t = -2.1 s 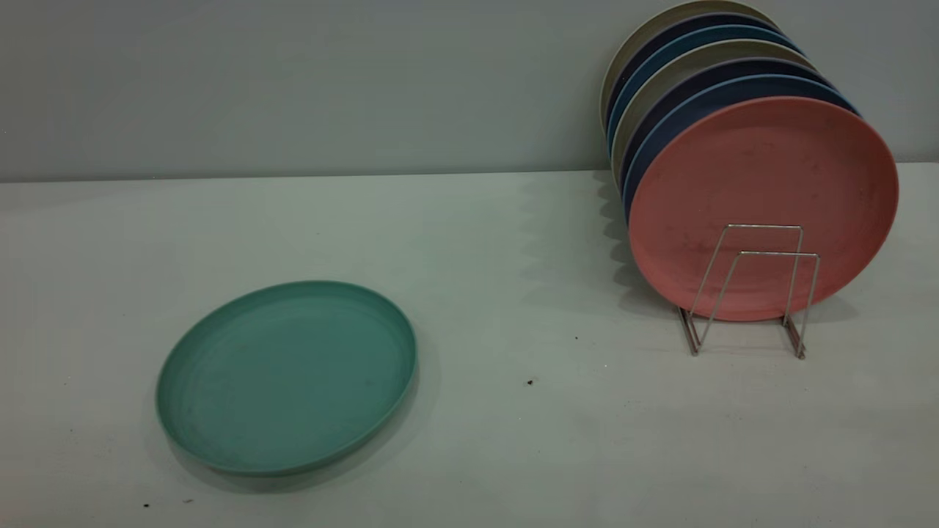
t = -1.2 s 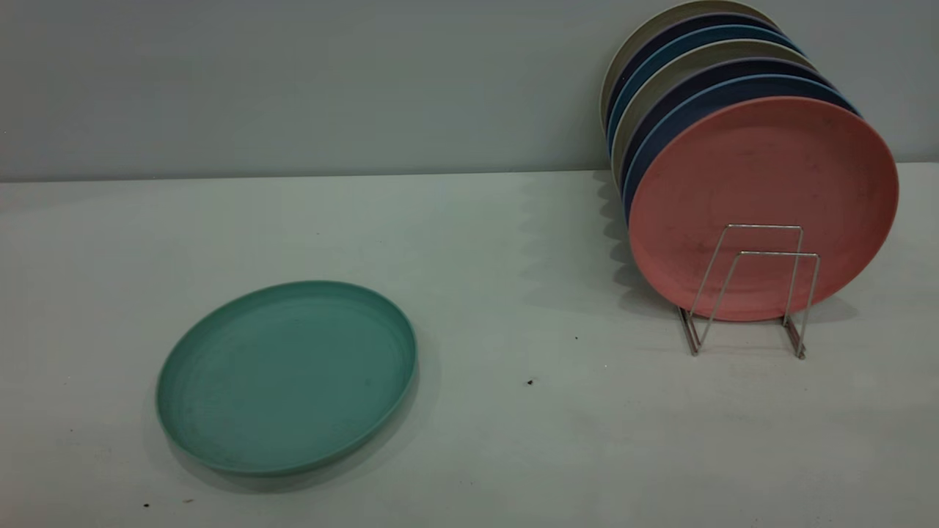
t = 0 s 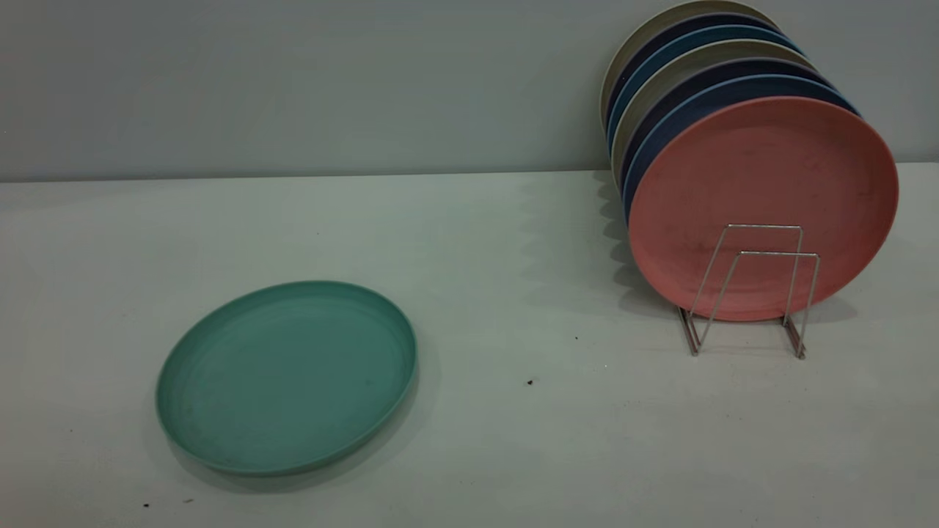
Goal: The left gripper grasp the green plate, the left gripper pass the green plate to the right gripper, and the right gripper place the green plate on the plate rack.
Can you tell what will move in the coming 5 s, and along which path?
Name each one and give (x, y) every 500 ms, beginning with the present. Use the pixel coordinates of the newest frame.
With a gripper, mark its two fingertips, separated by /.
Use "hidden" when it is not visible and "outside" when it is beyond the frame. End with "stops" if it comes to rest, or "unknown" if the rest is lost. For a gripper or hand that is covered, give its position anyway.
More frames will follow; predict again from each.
green plate: (288, 377) (288, 377) (288, 377) (288, 377) (288, 377) (293, 376) (305, 373) (314, 379) (356, 357) (403, 332) (449, 306)
robot's left gripper: outside outside outside (91, 321)/(146, 297) (118, 378)/(163, 348) (147, 424)/(190, 391) (194, 428)/(214, 408) (208, 419)/(209, 418) (208, 356)/(209, 355) (249, 304)/(250, 303) (327, 315)/(328, 315)
robot's right gripper: outside outside outside outside outside outside outside (898, 232)/outside (797, 214)/(835, 227) (705, 211)/(739, 223) (645, 252)/(679, 264)

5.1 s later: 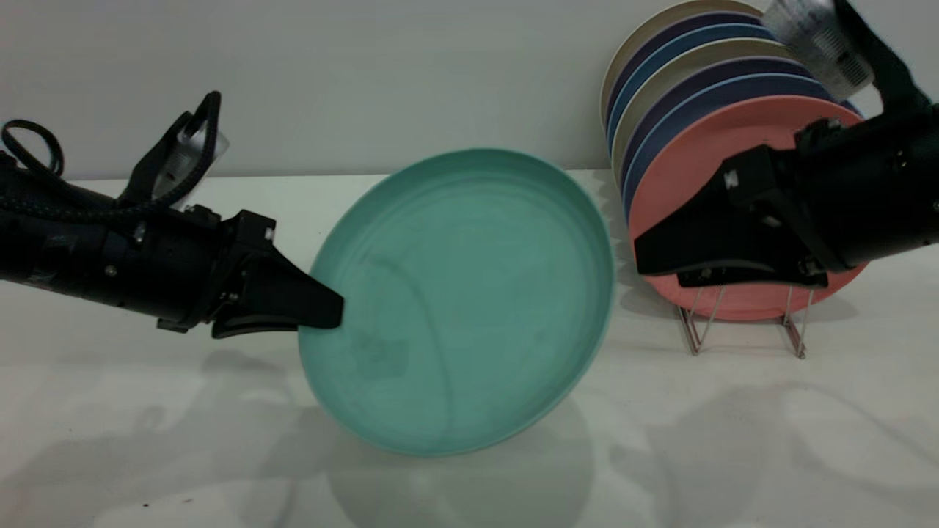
green plate: (456, 302) (479, 299) (509, 302) (530, 307) (542, 315) (574, 337) (677, 335) (792, 239) (810, 137) (805, 102) (802, 107)
robot's left gripper: (335, 315)/(336, 314) (342, 311)/(343, 310) (380, 315)/(381, 314) (402, 301)/(403, 301) (396, 292)/(401, 285) (285, 251)/(290, 202) (248, 297)/(262, 249) (244, 303)/(260, 258) stops
robot's right gripper: (644, 258)/(677, 270) (627, 257)/(658, 273) (619, 249)/(647, 266) (630, 257)/(641, 265) (645, 271)/(652, 275) (650, 287)/(657, 288) (733, 251)/(736, 244) (866, 163)/(866, 152) (873, 20)/(874, 9) outside (824, 27)/(823, 17)

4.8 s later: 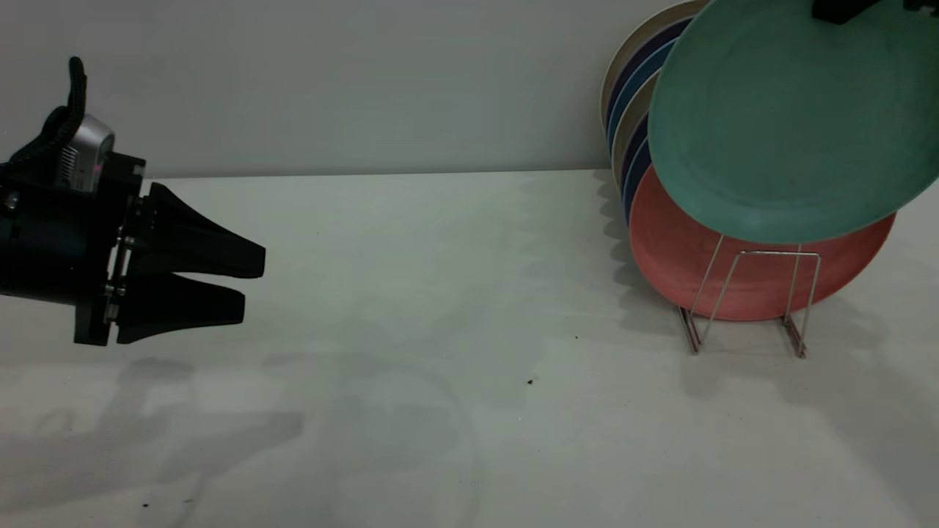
green plate: (801, 106) (802, 109) (801, 132) (794, 191) (783, 232) stops
robot's left gripper: (240, 309)/(259, 264) (240, 309)/(259, 264) (240, 309)/(259, 264) (240, 309)/(259, 264) (238, 311)/(258, 267) (90, 215)/(135, 193) outside outside outside outside outside
robot's right gripper: (828, 14)/(827, 4) (823, 24)/(822, 14) (815, 53)/(814, 44) (809, 85)/(806, 59) (812, 110)/(816, 83) (859, 111)/(901, 109) outside outside outside outside outside

